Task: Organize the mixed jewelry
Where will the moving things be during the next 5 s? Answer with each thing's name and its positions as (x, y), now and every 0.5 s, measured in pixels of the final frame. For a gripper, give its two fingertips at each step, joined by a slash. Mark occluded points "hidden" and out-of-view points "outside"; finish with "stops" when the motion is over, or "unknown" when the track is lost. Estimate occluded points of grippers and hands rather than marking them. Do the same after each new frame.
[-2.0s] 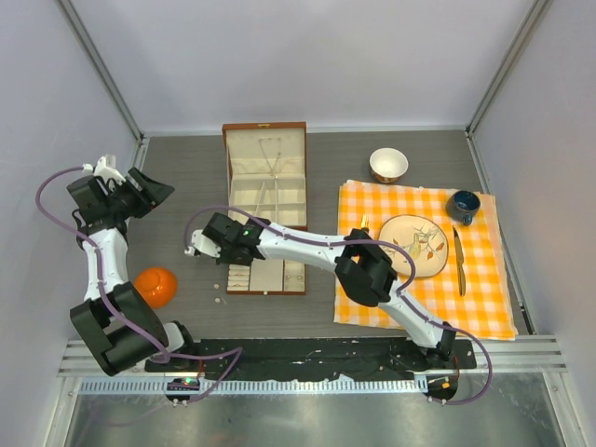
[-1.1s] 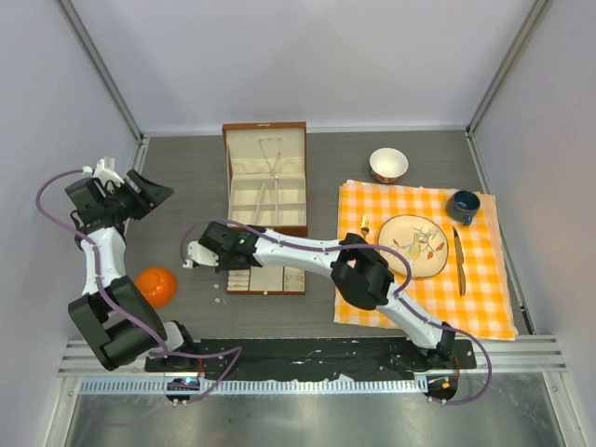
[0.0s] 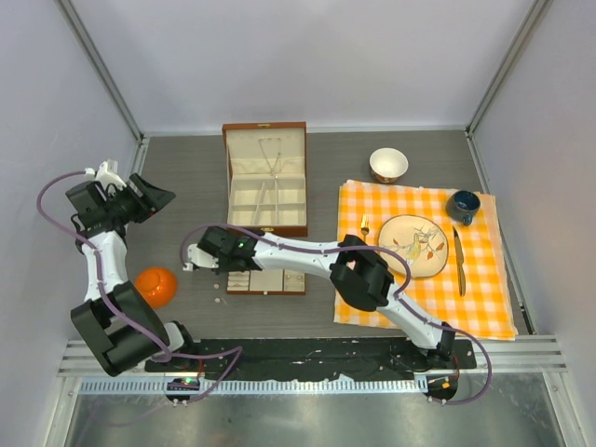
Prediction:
robot's left gripper: (160, 202)/(173, 193) (160, 202)/(173, 193) (161, 203)/(174, 195) (163, 205)/(175, 197) (163, 207)/(175, 198) (162, 208)/(173, 199) (162, 209)/(173, 200) (161, 209)/(172, 200) (162, 209)/(173, 199) (163, 208)/(174, 199) (185, 213)/(195, 210)
robot's right gripper: (242, 260)/(242, 253) (242, 253)/(242, 247) (241, 260)/(241, 254) (238, 261)/(238, 255) (239, 264)/(239, 259) (240, 262)/(240, 257) (241, 262)/(241, 259) (241, 260)/(241, 260) (241, 259)/(241, 259) (239, 240)/(239, 239) (239, 233)/(239, 233)

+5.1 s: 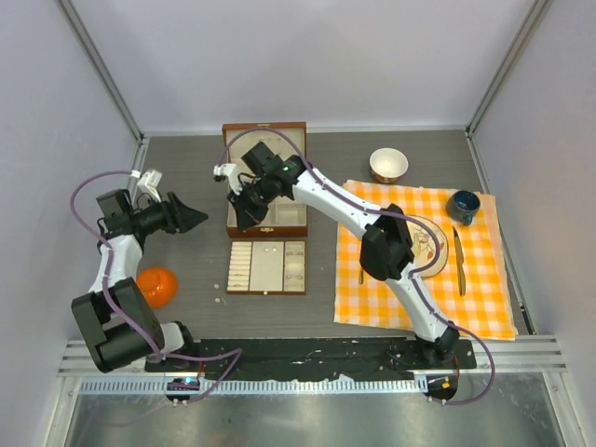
small ring: (240, 232) (241, 226) (241, 247) (242, 262) stops
robot's left gripper: (197, 214)/(207, 215) (209, 212)/(220, 217) (183, 212)/(196, 211) (179, 210)/(192, 209) (179, 211)/(192, 210) (179, 213)/(192, 211) stops
robot's right gripper: (241, 228)/(241, 228) (242, 224)/(242, 224) (241, 249)/(241, 249) (243, 261)/(243, 261) (243, 258)/(243, 258) (239, 263)/(239, 263) stops

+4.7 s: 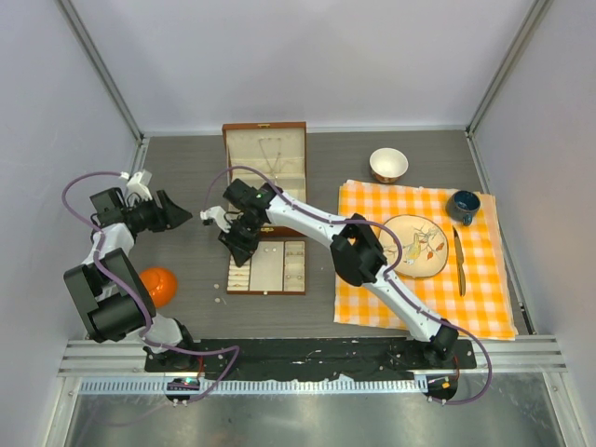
robot's left gripper: (178, 216)/(190, 214) (179, 216)/(192, 215) (199, 244)/(211, 253) (208, 268)/(218, 282) (212, 274)/(221, 289) (213, 276)/(220, 289) (215, 278)/(221, 288) (215, 278)/(219, 285) (214, 275)/(217, 282) (210, 269)/(217, 281) (209, 271)/(216, 283)
robot's right gripper: (239, 265)/(239, 263) (238, 258)/(240, 253) (251, 240)/(253, 233) (274, 236)/(276, 230) (279, 239)/(281, 234) stops

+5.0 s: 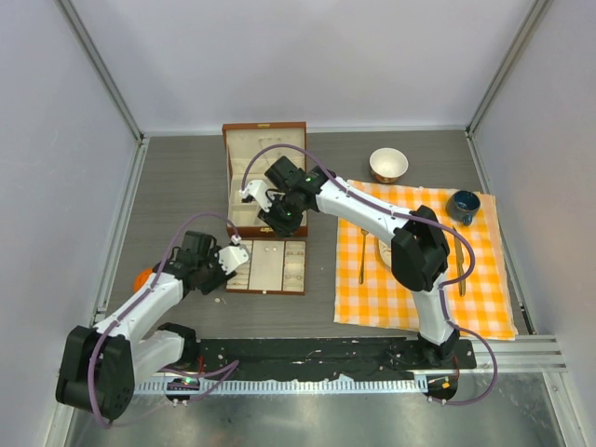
robot's left gripper: (208, 271)/(215, 283) (209, 274)/(215, 284) (213, 278)/(214, 280) (214, 278)/(216, 280) (236, 251)/(237, 252) (261, 250)/(262, 250) (267, 247)/(268, 247) (268, 248)/(269, 249) (269, 249)/(270, 250) (267, 255)/(268, 255) (269, 256)/(270, 257)
robot's right gripper: (280, 238)/(281, 234) (279, 237)/(281, 233) (280, 237)/(282, 233) (285, 232)/(286, 229) (296, 221)/(297, 218) (305, 220)/(307, 218) (311, 225)/(313, 222) stops

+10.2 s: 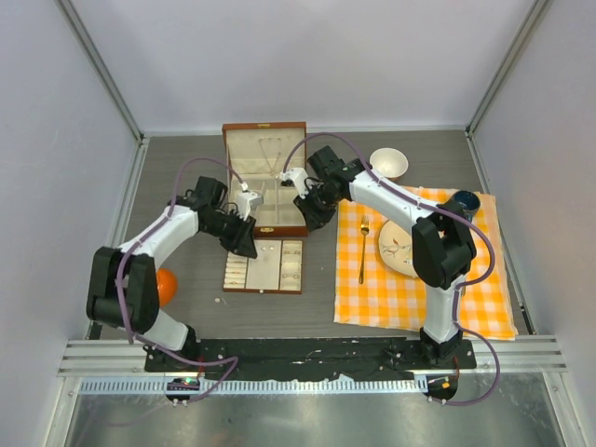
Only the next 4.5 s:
small pearl earring: (217, 300) (217, 300) (217, 300) hidden hidden hidden hidden (266, 257) (270, 253) (269, 247)
robot's left gripper: (253, 252)/(257, 255) (216, 286)/(219, 292) (211, 294)/(213, 300) (215, 294)/(218, 300) (217, 298)/(220, 304) (219, 302)/(220, 303) (221, 291)/(221, 291) (255, 262)/(255, 262) (271, 253)/(271, 253) (267, 244)/(267, 244)

